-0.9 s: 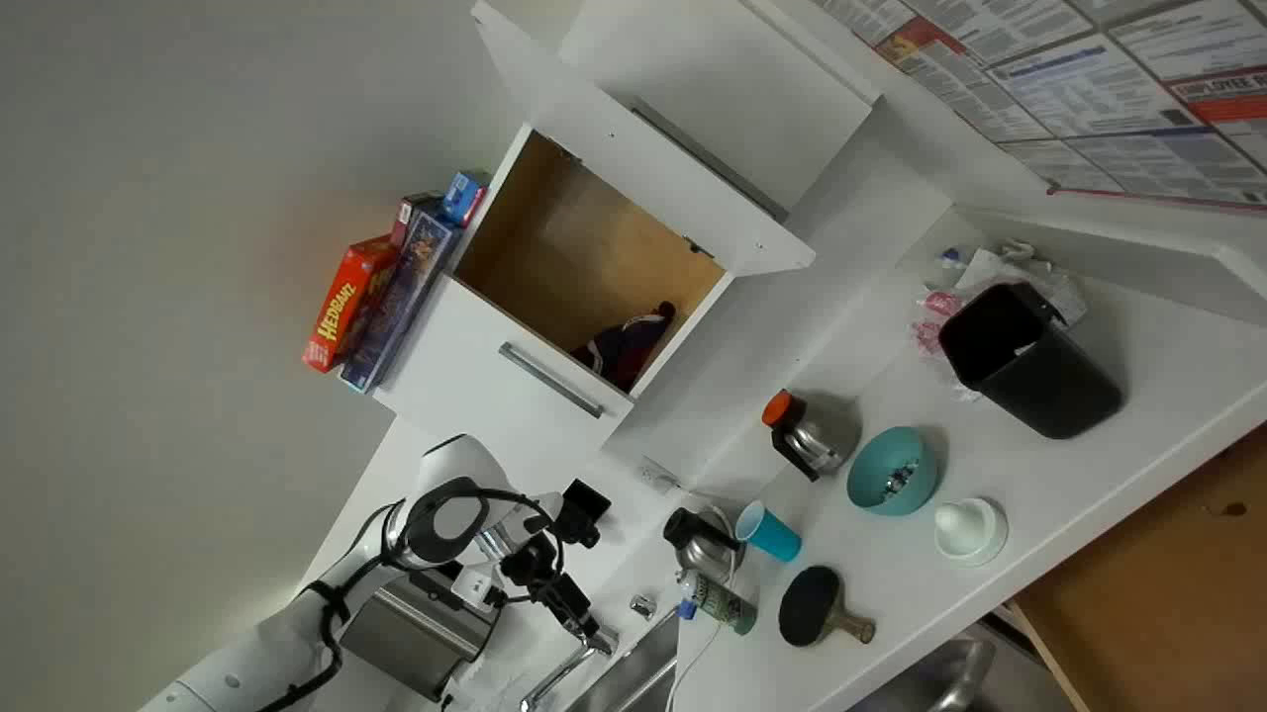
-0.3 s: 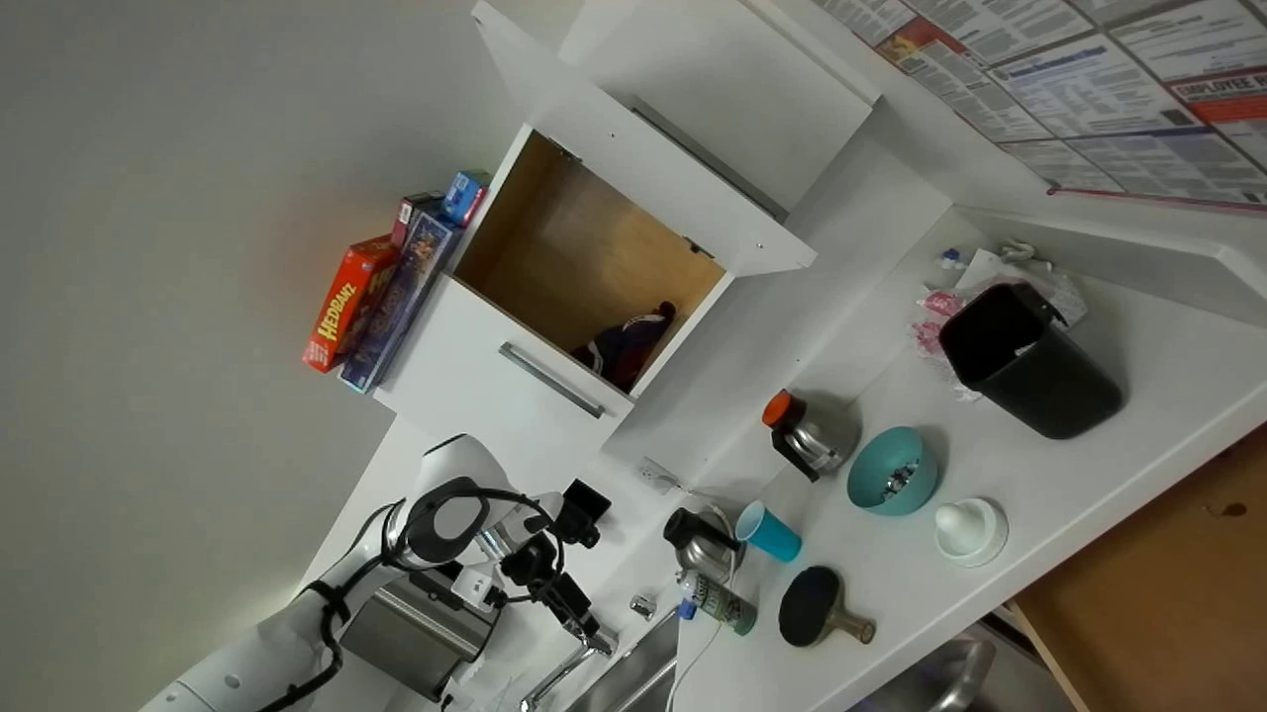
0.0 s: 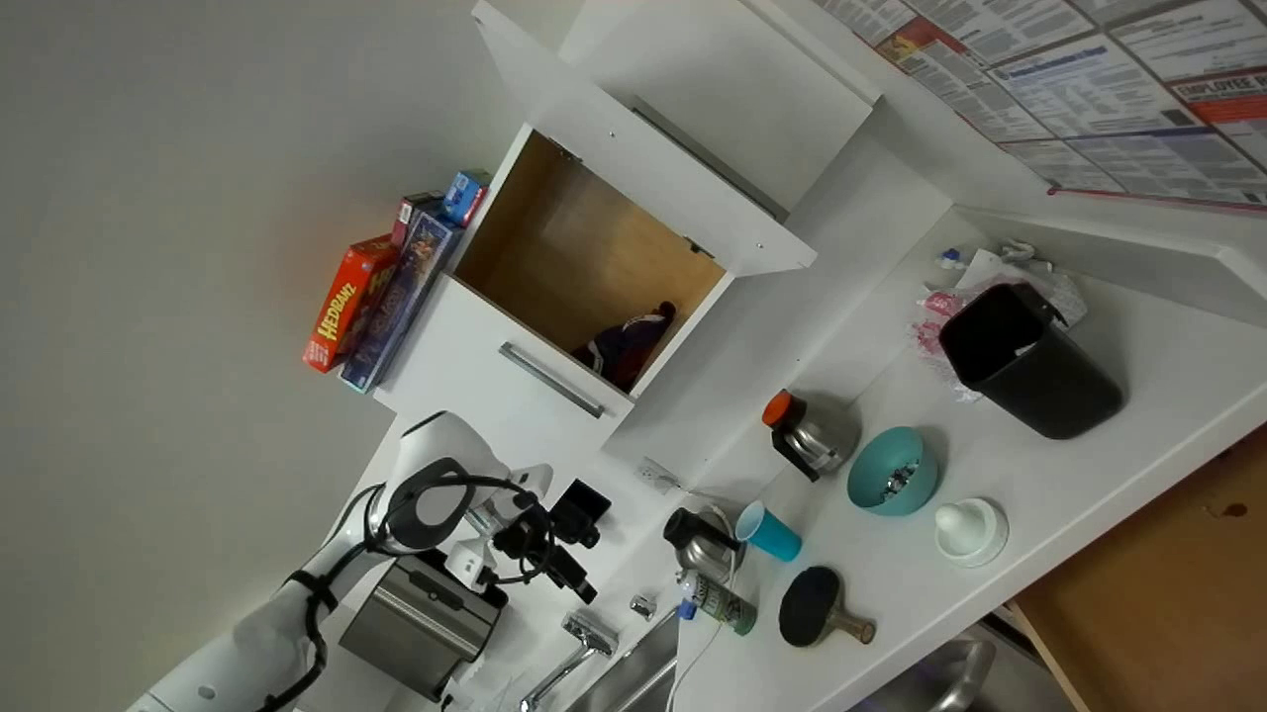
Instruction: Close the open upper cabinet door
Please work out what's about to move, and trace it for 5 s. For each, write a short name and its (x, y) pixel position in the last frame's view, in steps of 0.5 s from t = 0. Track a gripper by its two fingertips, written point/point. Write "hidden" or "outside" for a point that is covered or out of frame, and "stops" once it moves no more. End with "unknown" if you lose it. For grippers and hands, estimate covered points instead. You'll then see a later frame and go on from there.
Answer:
gripper: (592, 594)/(565, 581) (588, 499)/(561, 481) (623, 405)/(595, 385) (648, 384)/(620, 362) (669, 357)/(637, 325) (718, 272)/(674, 230) (752, 241)/(699, 202) (786, 236)/(731, 196) (832, 218)/(773, 176) (834, 219)/(776, 178) (814, 222)/(775, 194)

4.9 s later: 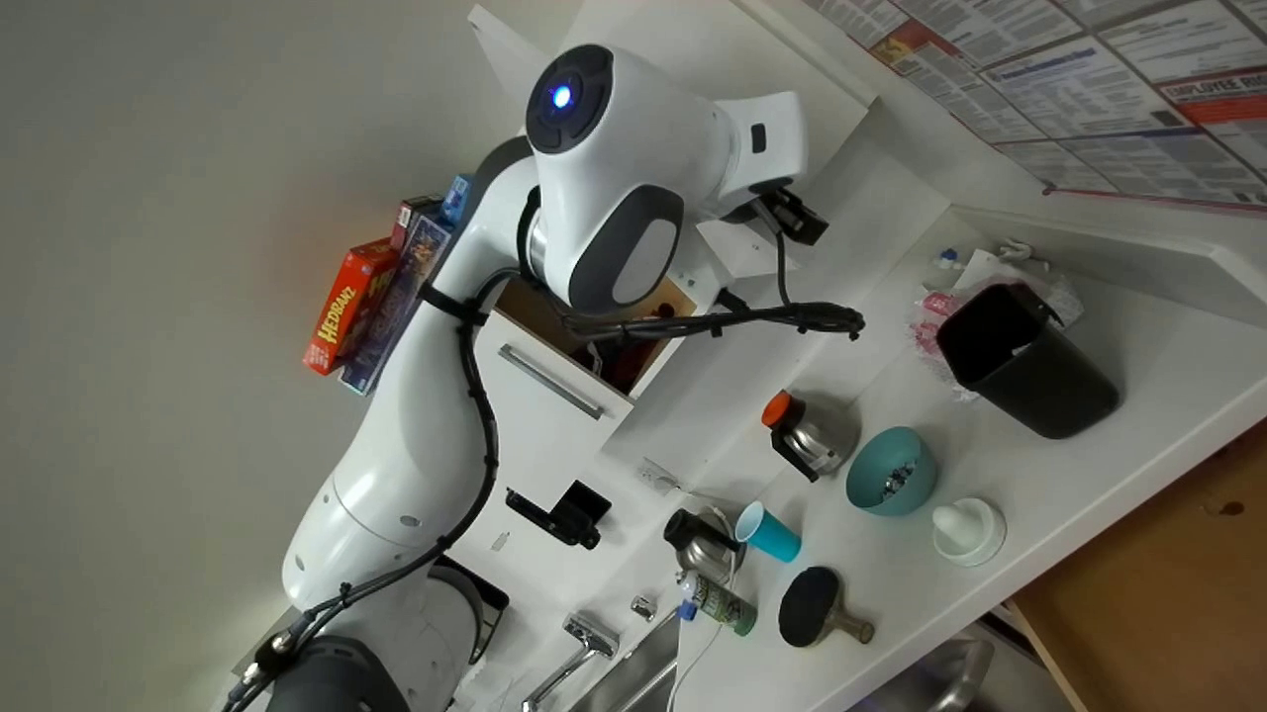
white cabinet door with sign: (637, 166) (636, 168) (620, 189) (607, 211) (595, 233) (583, 256) stops
gripper: (817, 224)/(773, 193) (795, 220)/(783, 213) (764, 255)/(763, 254) (721, 310)/(721, 309) (668, 355)/(668, 355) (636, 375)/(636, 375) (630, 382)/(629, 382) (632, 384)/(631, 384) (629, 392)/(628, 391) (620, 398)/(619, 398) (615, 399)/(615, 399)

